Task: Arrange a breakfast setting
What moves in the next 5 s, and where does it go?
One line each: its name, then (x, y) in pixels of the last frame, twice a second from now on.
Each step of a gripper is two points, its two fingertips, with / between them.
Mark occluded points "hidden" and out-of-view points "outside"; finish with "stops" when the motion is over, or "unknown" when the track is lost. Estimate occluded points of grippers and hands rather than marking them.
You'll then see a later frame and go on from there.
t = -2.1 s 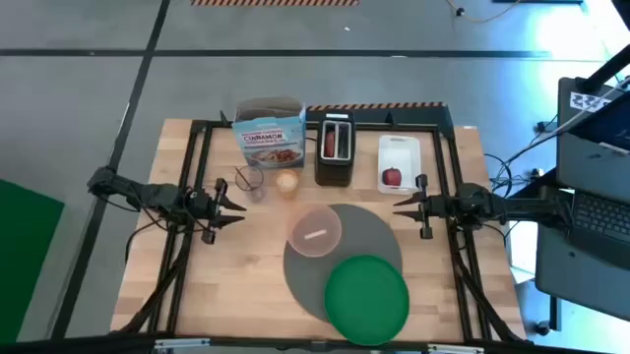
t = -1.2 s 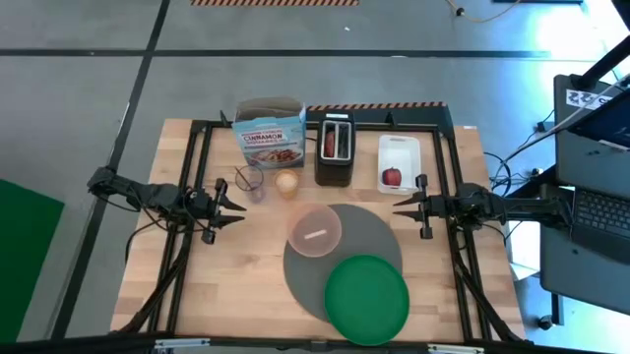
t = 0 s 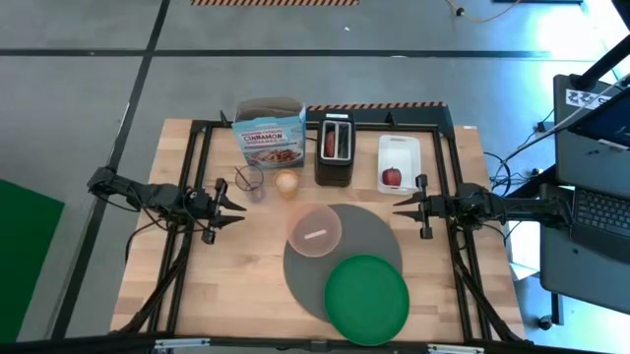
robot's left gripper: (246, 211)/(244, 218) (246, 211)/(244, 218) (246, 211)/(244, 218) (246, 211)/(244, 218) (246, 211)/(244, 218) (231, 196)/(229, 204) (209, 166)/(211, 175) (207, 95)/(214, 101) (210, 121)/(215, 126) (216, 130)/(221, 134) (230, 137)/(234, 142)
robot's right gripper: (394, 211)/(394, 206) (394, 211)/(394, 206) (394, 211)/(394, 206) (394, 210)/(393, 205) (394, 210)/(394, 206) (394, 206)/(394, 201) (407, 184)/(408, 179) (422, 180)/(425, 176) stops

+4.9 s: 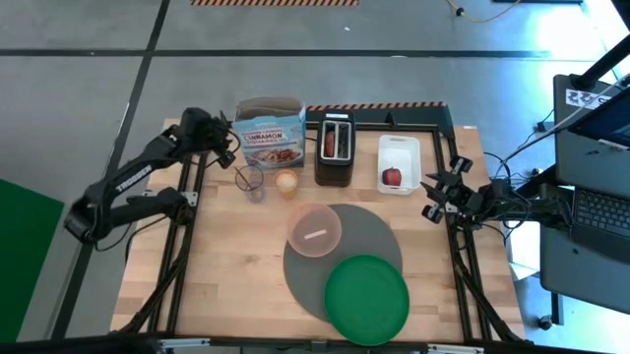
blue cinnamon cereal box: (271, 134) (271, 133) (271, 134) (271, 135) (271, 135) (271, 135) (272, 134) (275, 133) (279, 134) (283, 133) (285, 133)
robot's left gripper: (229, 136)/(233, 141) (230, 137)/(234, 141) (229, 140)/(235, 148) (229, 137)/(241, 157) (227, 134)/(240, 153) (226, 135)/(241, 152) (226, 134)/(241, 151) (234, 135)/(249, 151) (242, 138)/(252, 158) (258, 141)/(264, 160) (264, 141)/(268, 162)

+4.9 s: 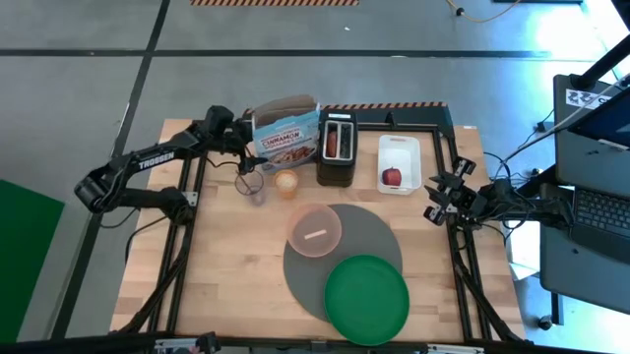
blue cinnamon cereal box: (285, 133) (286, 134) (286, 138) (290, 131) (292, 125) (291, 130) (291, 144) (290, 174) (283, 183) (279, 183) (275, 183)
robot's left gripper: (265, 141)/(268, 162) (267, 147)/(268, 161) (267, 150)/(268, 158) (261, 133)/(263, 142) (261, 132)/(262, 140) (256, 124)/(257, 132) (249, 139)/(248, 149) (259, 162)/(256, 171) (258, 171)/(254, 178) (264, 182)/(259, 187) (261, 178)/(256, 182)

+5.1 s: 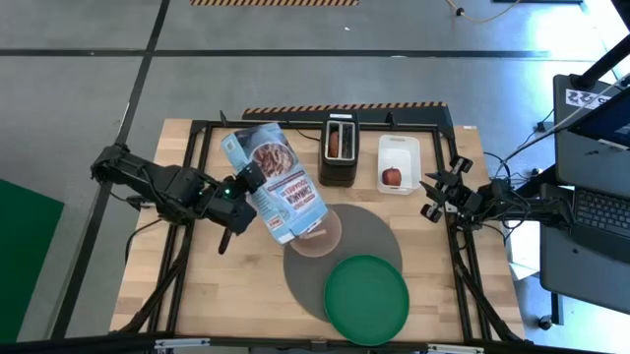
robot's left gripper: (261, 178)/(256, 182) (263, 179)/(258, 182) (266, 179)/(260, 181) (260, 182)/(254, 184) (259, 180)/(253, 182) (260, 182)/(255, 184) (265, 186)/(260, 186) (267, 190)/(262, 191) (270, 192)/(266, 193) (270, 189)/(265, 190) (273, 181)/(268, 181)

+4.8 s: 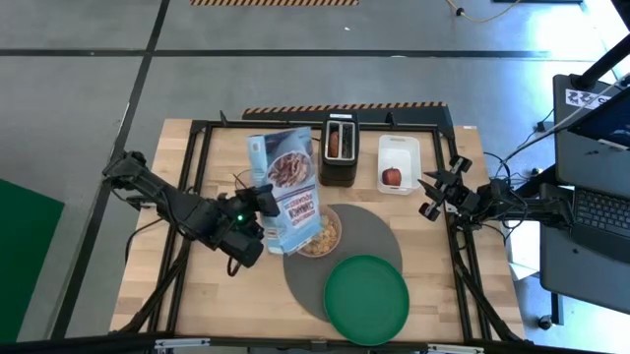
blue cinnamon cereal box: (285, 190) (286, 186) (287, 183) (287, 180) (286, 178) (286, 176) (287, 177) (286, 178) (285, 177) stops
robot's left gripper: (272, 184)/(267, 184) (275, 181)/(270, 180) (274, 175)/(269, 175) (272, 172)/(267, 172) stops

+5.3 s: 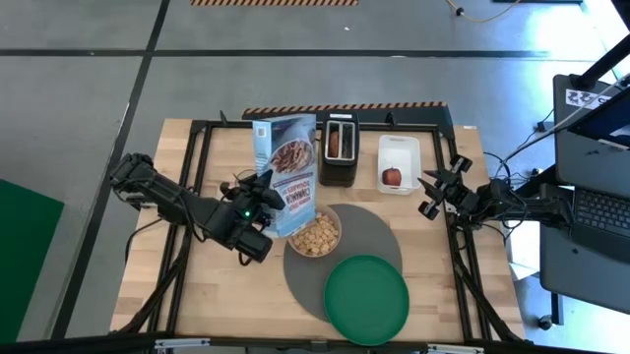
robot's right gripper: (420, 177)/(423, 173) (420, 177)/(423, 173) (420, 176)/(423, 172) (419, 176)/(422, 172) (419, 176)/(422, 171) (418, 176)/(421, 172) (418, 176)/(421, 172) (418, 176)/(421, 172) (387, 177)/(389, 173) (305, 178)/(305, 174) (301, 175)/(301, 170)

